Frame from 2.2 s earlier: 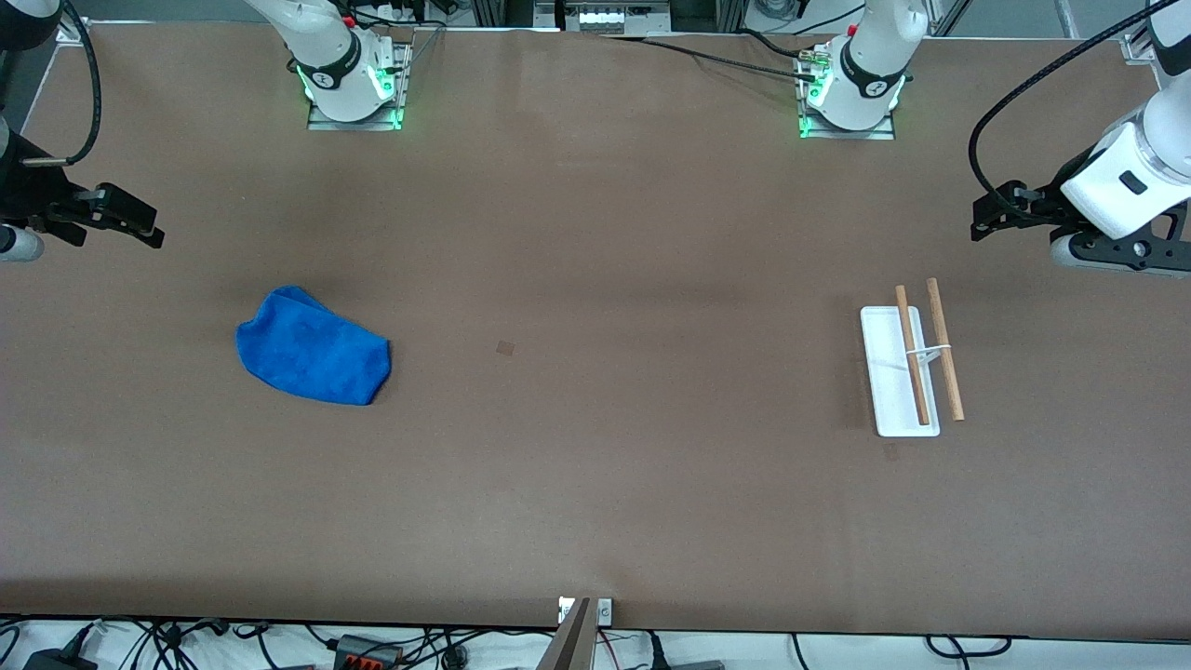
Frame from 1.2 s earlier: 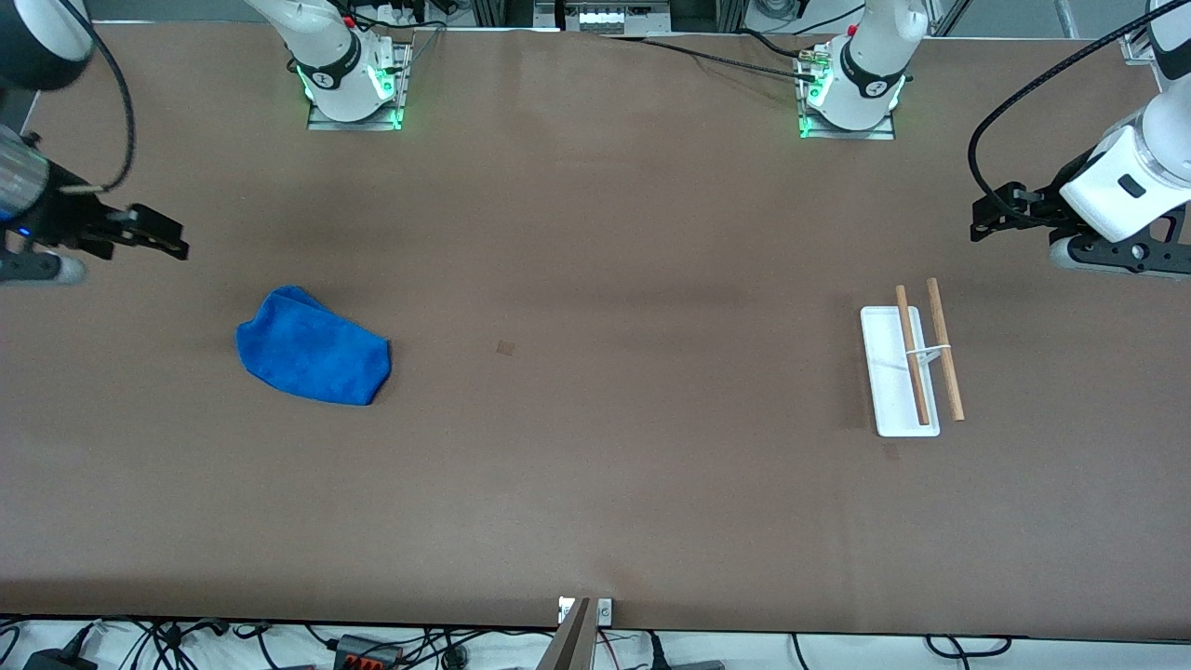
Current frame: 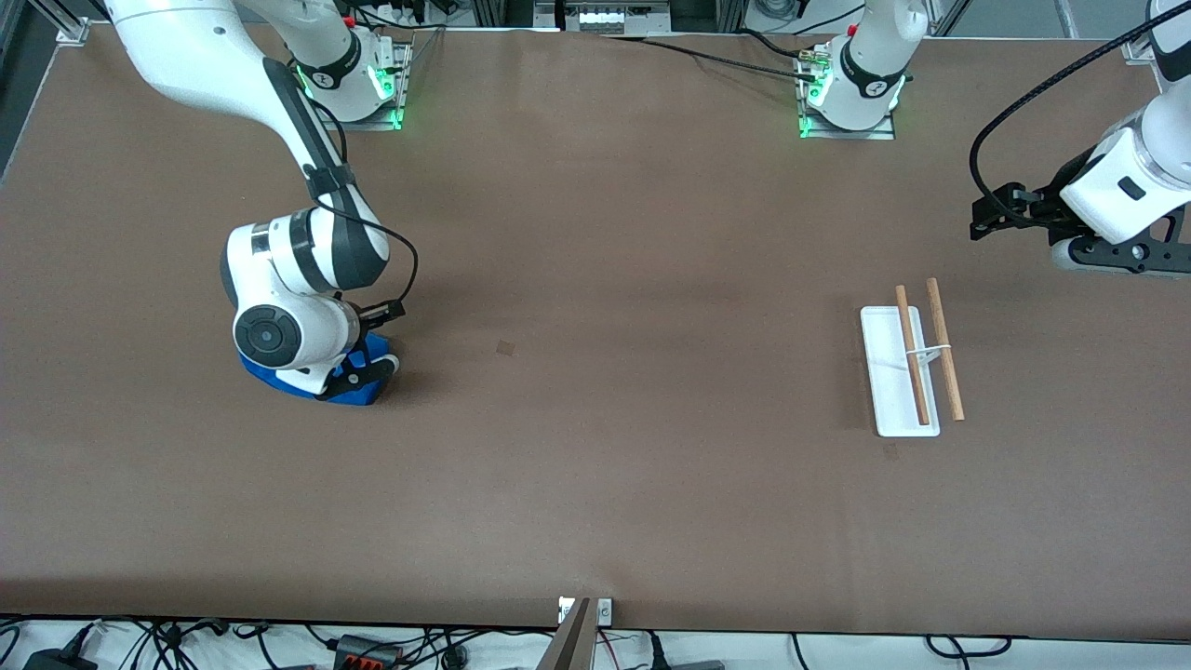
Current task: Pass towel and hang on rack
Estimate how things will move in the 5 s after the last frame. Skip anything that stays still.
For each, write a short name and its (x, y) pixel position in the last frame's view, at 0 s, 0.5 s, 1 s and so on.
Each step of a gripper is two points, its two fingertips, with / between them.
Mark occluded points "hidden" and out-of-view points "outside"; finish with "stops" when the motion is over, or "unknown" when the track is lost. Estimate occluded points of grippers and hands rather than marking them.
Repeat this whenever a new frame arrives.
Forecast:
blue towel: (313, 348) (313, 348) (313, 348) (313, 348) (316, 352) (318, 352) (320, 361) (414, 354) (513, 342) (613, 314) (672, 299)
robot's left gripper: (974, 233)/(1045, 239) (974, 233)/(1045, 239) (974, 233)/(1045, 239) (974, 233)/(1046, 239) (974, 233)/(1045, 239) (976, 233)/(1047, 239) (976, 233)/(1047, 239) (980, 233)/(1050, 238) (968, 235)/(1037, 240) (926, 247)/(981, 265) (845, 259)/(872, 304)
robot's right gripper: (340, 333)/(388, 315) (349, 362)/(393, 339) (352, 373)/(388, 353) (354, 372)/(384, 356) (363, 370)/(393, 354) (370, 367)/(389, 357) (373, 368)/(375, 366) (381, 359)/(384, 357) (527, 296)/(530, 294) (648, 267)/(652, 266) (686, 269)/(689, 268)

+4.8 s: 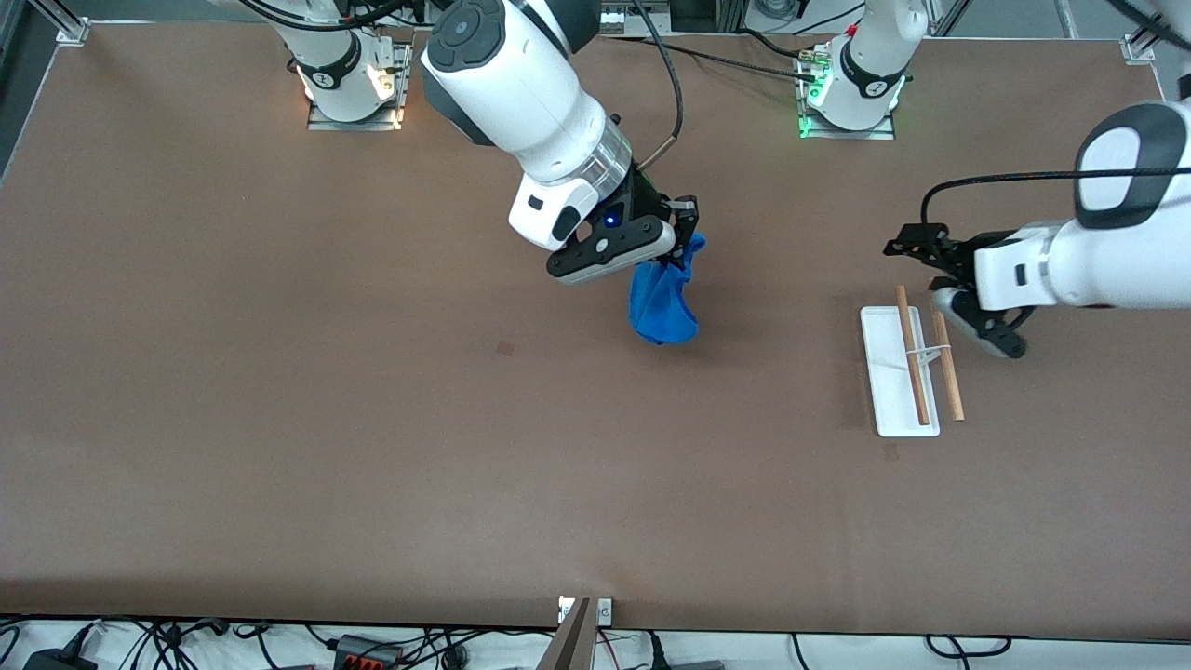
blue towel: (664, 300) (680, 298) (693, 296) (690, 298) (684, 302) (679, 329) (720, 342) (817, 336) (903, 343) (901, 350) (905, 353)
robot's left gripper: (886, 249)/(927, 284) (798, 271)/(812, 324) (706, 272)/(705, 328) (684, 271)/(682, 322) (667, 298)/(667, 311) (670, 309)/(670, 310) (726, 310)/(726, 311) (856, 286)/(857, 288) (933, 303)/(933, 304) (935, 315)/(935, 316) (957, 328)/(958, 329)
robot's right gripper: (675, 269)/(679, 268) (690, 269)/(694, 268) (700, 271)/(704, 269) (701, 271)/(704, 270) (700, 271)/(704, 270) (686, 275)/(715, 266) (664, 277)/(727, 257) (616, 276)/(682, 258) (464, 321)/(529, 318) (363, 356)/(427, 365) (235, 360)/(300, 372)

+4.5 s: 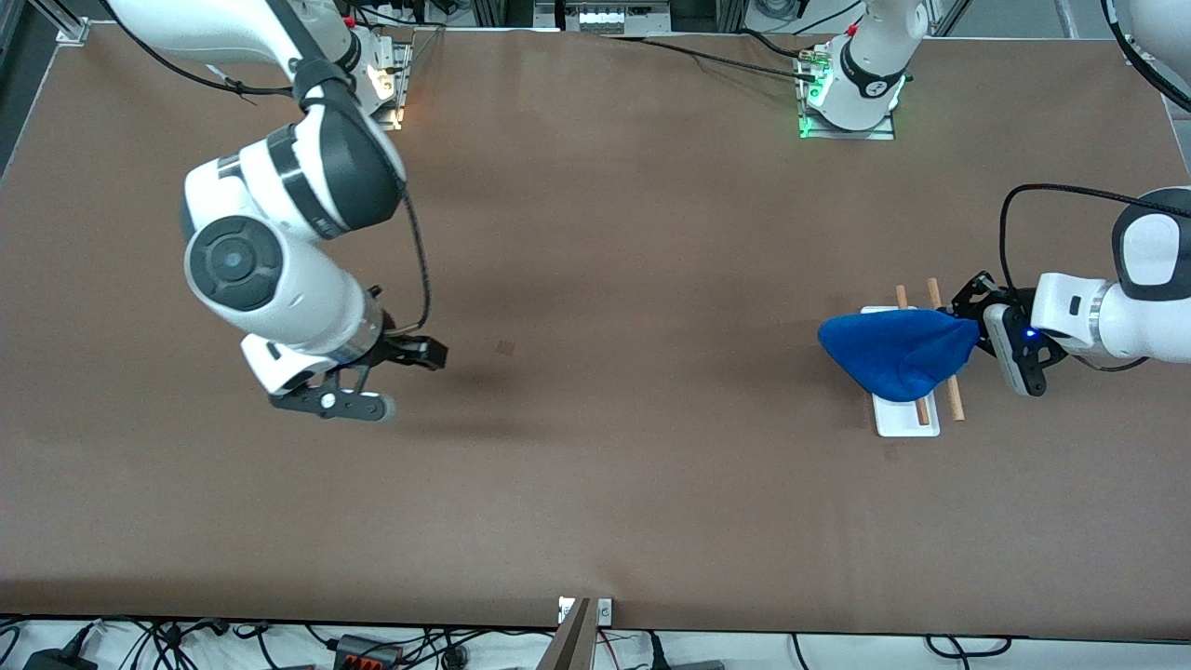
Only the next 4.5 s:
blue towel: (901, 350) (904, 353) (918, 351) (928, 350) (907, 351) stops
robot's left gripper: (934, 314)/(935, 315) (954, 328)/(955, 329) (991, 332)/(992, 334) (986, 328)/(993, 347) (993, 317)/(1010, 364) (1009, 327)/(1029, 376) (1022, 335)/(1049, 385) (1023, 324)/(1056, 372) (1026, 313)/(1084, 351) (996, 276)/(1065, 294)
robot's right gripper: (369, 354)/(432, 363) (246, 361)/(310, 373) (90, 336)/(164, 341) (55, 299)/(130, 304) (57, 291)/(134, 296) (76, 273)/(151, 277) (77, 258)/(151, 262) stops

